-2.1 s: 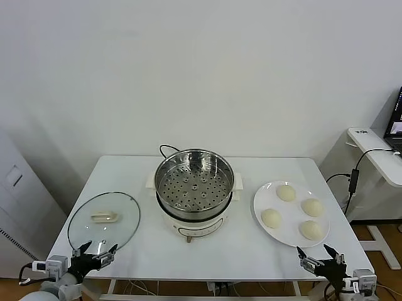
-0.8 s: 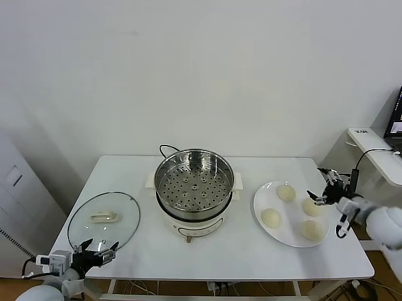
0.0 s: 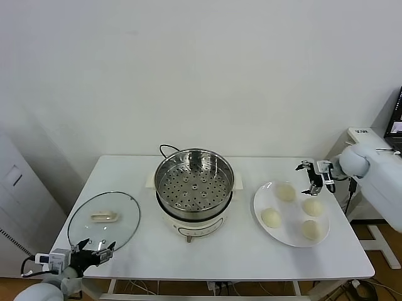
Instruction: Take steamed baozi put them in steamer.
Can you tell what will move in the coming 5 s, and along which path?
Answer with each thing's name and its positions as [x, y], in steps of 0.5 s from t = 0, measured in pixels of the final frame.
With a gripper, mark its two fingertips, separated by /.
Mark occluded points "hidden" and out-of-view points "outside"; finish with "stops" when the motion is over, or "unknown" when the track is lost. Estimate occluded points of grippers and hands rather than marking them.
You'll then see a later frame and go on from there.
white baozi: [286, 193] [286, 193] [286, 193] [285, 192] [283, 178] [258, 161] [217, 141] [199, 156] [196, 167] [196, 171] [196, 171]
robot's right gripper: [297, 170]/[301, 191] [289, 176]/[295, 196] [286, 183]/[292, 200] [285, 185]/[288, 197] [285, 177]/[289, 188] [259, 142]/[265, 153] [208, 137]/[219, 144] [190, 154]/[203, 158] [190, 167]/[202, 170] [187, 163]/[208, 168] [205, 145]/[225, 156]

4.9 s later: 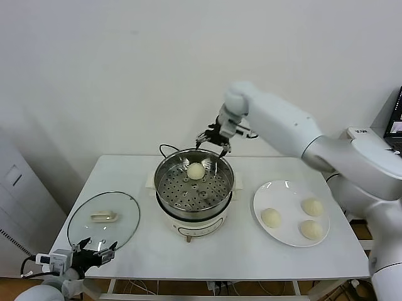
white baozi: [271, 218] [271, 218] [271, 218] [271, 218] [271, 218] [271, 218] [268, 209] [264, 187] [255, 171] [226, 173] [197, 176]
robot's right gripper: [199, 148]/[220, 158] [236, 141]/[251, 158] [257, 163]/[268, 182] [262, 185]/[271, 204] [265, 200]/[274, 219] [265, 208]/[274, 226] [267, 213]/[272, 224] [266, 191]/[272, 202] [246, 160]/[251, 171] [207, 155]/[208, 166] [186, 170]/[185, 181]

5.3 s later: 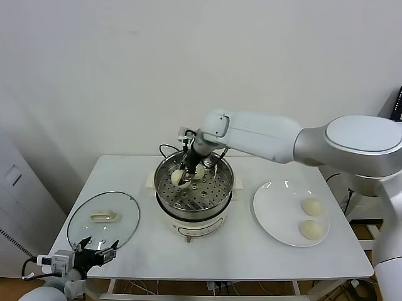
white baozi: [180, 178] [175, 183] stops
white baozi: [311, 230] [311, 230] [311, 230] [311, 230] [311, 230] [311, 230] [311, 230] [311, 230] [312, 226] [300, 201] [266, 172]
robot's right gripper: [180, 175]/[179, 186] [176, 178]/[174, 193] [193, 163]/[192, 183] [260, 160]/[266, 181] [298, 185]/[308, 206] [304, 203]/[315, 225] [305, 214]/[316, 236] [307, 220]/[316, 238] [311, 226]/[316, 237] [301, 195]/[306, 205] [248, 150]/[254, 159]

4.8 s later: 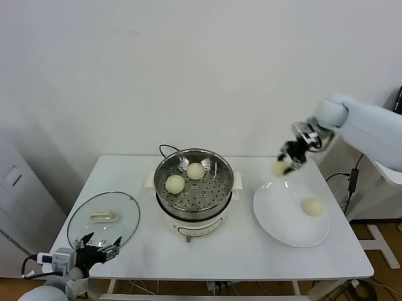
white baozi: [281, 169] [243, 178] [205, 186] [192, 197] [192, 200] stops
robot's right gripper: [273, 162]/[279, 172] [211, 153]/[220, 161] [184, 182]/[196, 186] [184, 197]/[196, 198] [180, 202]/[198, 203] [187, 179]/[211, 182] [236, 149]/[257, 162] [290, 154]/[304, 173] [309, 174]/[321, 193] [311, 189]/[321, 208] [308, 195]/[317, 214]

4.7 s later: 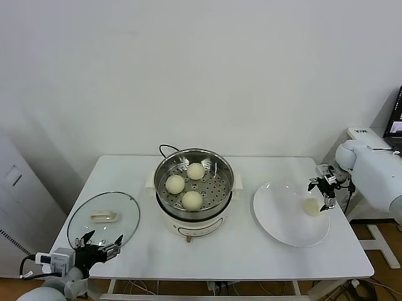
white baozi: [313, 207] [310, 200] [307, 192] [305, 185] [270, 163] [240, 165] [222, 172] [216, 181] [215, 185] stops
robot's left gripper: [95, 231]/[122, 234] [95, 231]/[122, 235] [95, 231]/[121, 235] [95, 231]/[122, 234] [96, 230]/[123, 234] [98, 230]/[125, 234] [98, 230]/[125, 234] [98, 230]/[125, 234] [98, 231]/[125, 234] [95, 228]/[122, 231] [94, 221]/[121, 223]
robot's right gripper: [310, 191]/[320, 211] [309, 197]/[317, 215] [311, 201]/[316, 212] [300, 179]/[305, 189] [267, 158]/[269, 170] [237, 158]/[238, 170] [220, 167]/[220, 178] [217, 176]/[217, 188] [214, 175]/[214, 193] [213, 148]/[207, 167] [234, 112]/[218, 125]

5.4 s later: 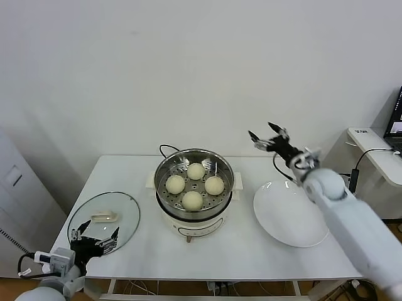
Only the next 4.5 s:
glass lid with cream handle: [104, 224] [104, 224] [104, 224] [104, 224] [104, 224] [104, 224] [98, 219] [90, 208] [101, 185] [120, 166]
robot's left gripper: [92, 221]/[119, 227] [85, 217]/[110, 230] [90, 212]/[103, 230] [96, 210]/[102, 226] [97, 206]/[101, 221] [100, 198]/[104, 212] [102, 199]/[104, 206] [92, 191]/[92, 192] [89, 161]/[89, 163] [117, 144]/[117, 145]
robot's right gripper: [271, 125]/[251, 132] [306, 166]/[285, 168] [312, 188]/[290, 189] [308, 197]/[287, 198] [305, 203]/[284, 204] [306, 204]/[285, 206] [305, 205]/[284, 207] [307, 202]/[285, 204] [306, 202]/[284, 203] [310, 201]/[288, 202]

